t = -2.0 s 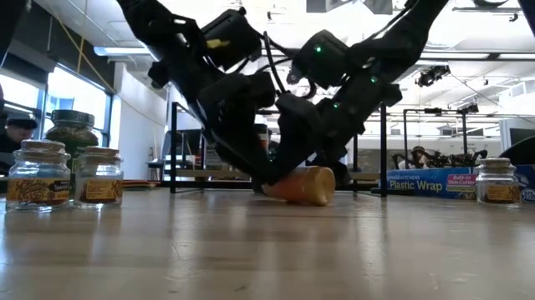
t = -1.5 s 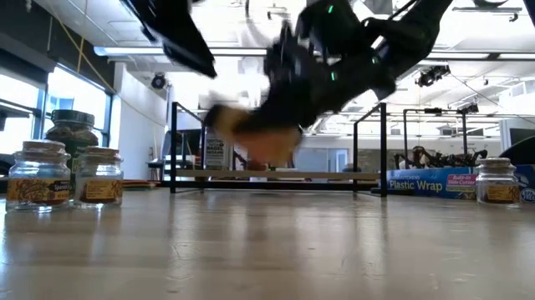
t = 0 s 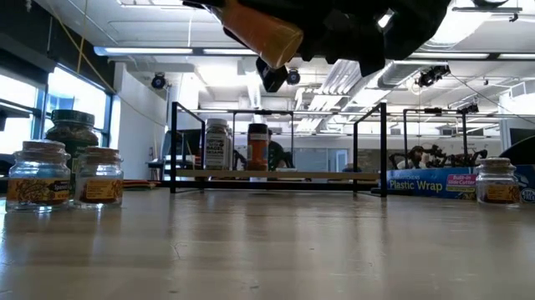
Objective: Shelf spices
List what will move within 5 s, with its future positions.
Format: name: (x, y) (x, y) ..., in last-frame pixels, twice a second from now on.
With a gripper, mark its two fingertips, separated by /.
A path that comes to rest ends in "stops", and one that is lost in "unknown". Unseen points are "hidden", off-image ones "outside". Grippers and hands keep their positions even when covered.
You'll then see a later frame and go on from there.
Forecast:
orange spice bottle with black cap: (255, 28) (260, 18) (239, 18) (235, 38) (246, 78) (256, 117) (262, 141) (261, 141) (259, 142) stops
robot's left gripper: (241, 6)/(226, 0) outside outside (228, 33)/(230, 24) (247, 105)/(251, 104) (254, 122)/(257, 124) (250, 119)/(255, 123) (234, 62)/(241, 59) (215, 34)/(221, 31) (204, 32)/(210, 29) (141, 54)/(135, 48)
robot's right gripper: (240, 6)/(230, 30) outside/(230, 36) (260, 27)/(238, 64) (350, 131)/(338, 152) (349, 83)/(344, 98) (349, 85)/(344, 100) (331, 86)/(332, 97) (283, 130)/(289, 130) (253, 149)/(265, 149) (268, 140)/(279, 139) (319, 72)/(321, 74)

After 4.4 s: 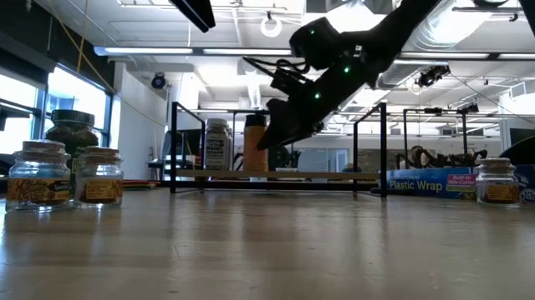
green-capped herb bottle: (72, 156) (72, 156) (72, 156) (72, 156) (90, 151) (134, 138) (179, 125) (245, 189) stops
robot's left gripper: (209, 31)/(214, 28) (166, 52)/(165, 51) (64, 75)/(80, 65) (56, 111)/(85, 108) (67, 124)/(91, 124) (74, 122)/(86, 121) (177, 97)/(185, 90) (268, 117)/(269, 117) (213, 109)/(199, 105) (243, 144)/(208, 146) (239, 199)/(202, 207)
robot's right gripper: (260, 147)/(272, 146) (316, 85)/(318, 84) (317, 71)/(318, 74) (316, 71)/(318, 73) (316, 71)/(318, 73) (324, 68)/(324, 67) (337, 52)/(338, 51) (367, 62)/(368, 64) (359, 88)/(348, 93) (361, 82)/(353, 89) (357, 80)/(351, 88)

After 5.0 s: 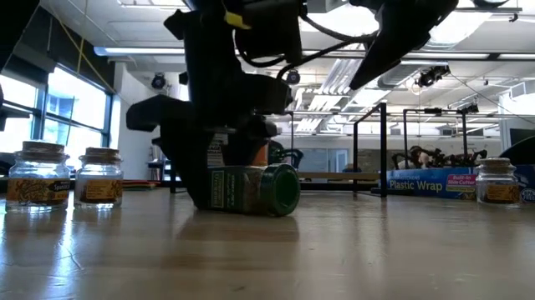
green-capped herb bottle: (247, 190) (277, 115) (269, 35) (267, 24) (267, 22) (268, 32) (257, 69) (255, 73) (256, 73) (266, 66) (290, 83)
robot's left gripper: (239, 199)/(202, 207) (257, 147)/(254, 144) (268, 63)/(274, 50) (269, 57)/(275, 43) (270, 56)/(275, 41) (266, 68)/(271, 55) (252, 101)/(257, 91) (246, 111)/(250, 102) (248, 109)/(250, 99) (248, 108)/(250, 99) (224, 107)/(235, 98)
robot's right gripper: (357, 80)/(351, 88) (345, 82)/(339, 86) (288, 3)/(287, 27) outside/(285, 11) outside outside/(276, 16) (282, 35)/(275, 47) (281, 34)/(273, 47) (276, 38)/(264, 55) (271, 50)/(265, 62) (298, 49)/(298, 54)

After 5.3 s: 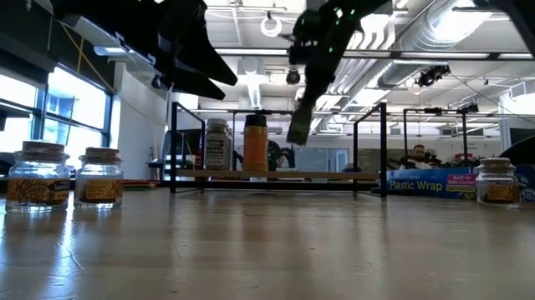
green-capped herb bottle: (301, 122) (297, 145) (298, 150) stops
green-capped ground spice bottle: hidden hidden hidden hidden hidden hidden hidden (10, 184) (54, 185) (101, 186) (140, 186)
small corked glass jar with yellow label: (99, 178) (99, 178) (99, 178) (99, 178) (99, 178) (99, 178) (99, 178) (106, 178) (143, 179) (172, 179) (172, 179)
robot's left gripper: (225, 96)/(236, 83) (225, 97)/(236, 83) (225, 97)/(236, 82) (225, 97)/(236, 82) (201, 67)/(207, 45) outside outside outside outside/(2, 151) (33, 202)/(57, 197) (164, 181)/(178, 170)
robot's right gripper: (302, 108)/(302, 110) (297, 131)/(295, 132) (298, 137)/(295, 137) (297, 135)/(292, 135) (299, 72)/(295, 78) (316, 16)/(308, 30) outside/(306, 13) outside/(307, 14) (295, 20)/(282, 36) (223, 91)/(225, 102) (248, 123)/(247, 132)

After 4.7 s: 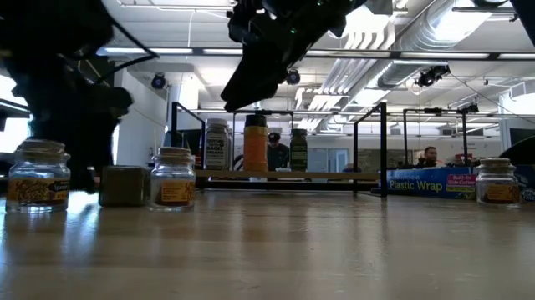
green-capped ground spice bottle: (125, 186) (150, 186) (174, 186) (224, 180) (271, 142) (254, 119) (261, 111) (273, 81) (275, 46) (277, 33) (289, 53)
robot's left gripper: (94, 192)/(111, 185) (186, 170)/(197, 159) (135, 169)/(139, 159) (170, 173)/(176, 163) (237, 120)/(240, 107) (266, 143)/(263, 117) (266, 137)/(265, 121) (282, 106)/(283, 92) (292, 52)/(293, 34) (292, 53)/(294, 35) (291, 57)/(294, 38)
robot's right gripper: (225, 99)/(227, 110) (250, 145)/(247, 150) (235, 179)/(226, 179) (243, 195)/(237, 194) (303, 140)/(285, 131) (285, 120)/(266, 108) (305, 118)/(284, 104) (338, 91)/(335, 103) outside/(306, 26) (267, 3)/(268, 31) (282, 11)/(281, 28)

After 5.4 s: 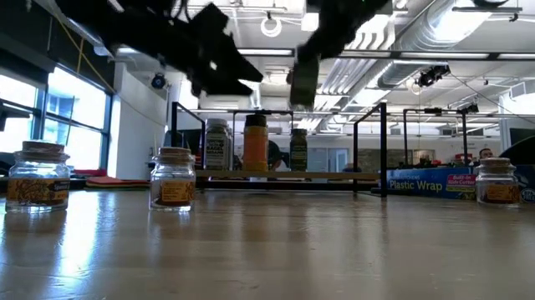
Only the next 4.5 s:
green-capped ground spice bottle: (305, 78) (305, 101) (305, 124) (305, 147) (304, 147) (299, 148) stops
robot's left gripper: (254, 91)/(263, 80) (233, 47)/(241, 32) stops
robot's right gripper: (299, 60)/(298, 66) (298, 132)/(297, 134) (296, 130)/(295, 131) (309, 92)/(308, 92) (314, 147)/(322, 146) (299, 155)/(309, 154) (298, 152)/(310, 152) (297, 149)/(309, 147) (301, 144)/(310, 141) (304, 145)/(314, 141)

